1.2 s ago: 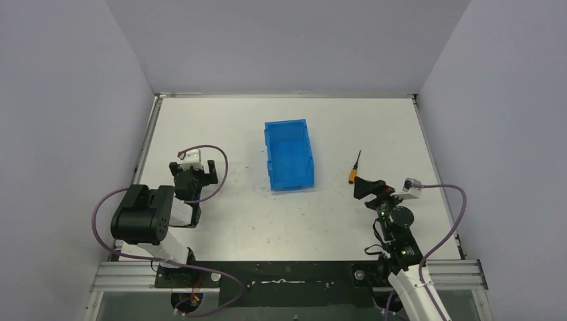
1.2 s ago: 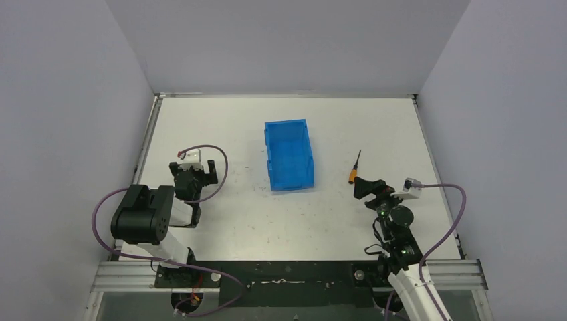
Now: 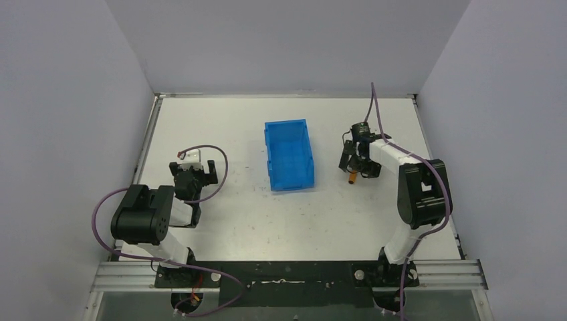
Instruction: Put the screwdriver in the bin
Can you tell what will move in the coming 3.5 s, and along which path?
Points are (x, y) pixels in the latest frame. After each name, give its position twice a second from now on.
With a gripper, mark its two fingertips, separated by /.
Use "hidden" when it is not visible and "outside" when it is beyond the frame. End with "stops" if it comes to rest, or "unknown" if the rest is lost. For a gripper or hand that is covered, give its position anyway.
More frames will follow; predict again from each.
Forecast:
orange-handled screwdriver: (355, 168) (352, 154) (346, 131) hidden hidden (288, 163) stops
right gripper: (342, 168)/(373, 175) (348, 160)/(356, 161) (319, 142)/(327, 143) (287, 157)/(294, 156) (288, 171)/(295, 168) (278, 151)/(304, 150) (309, 149)/(350, 150) (342, 178)/(388, 179)

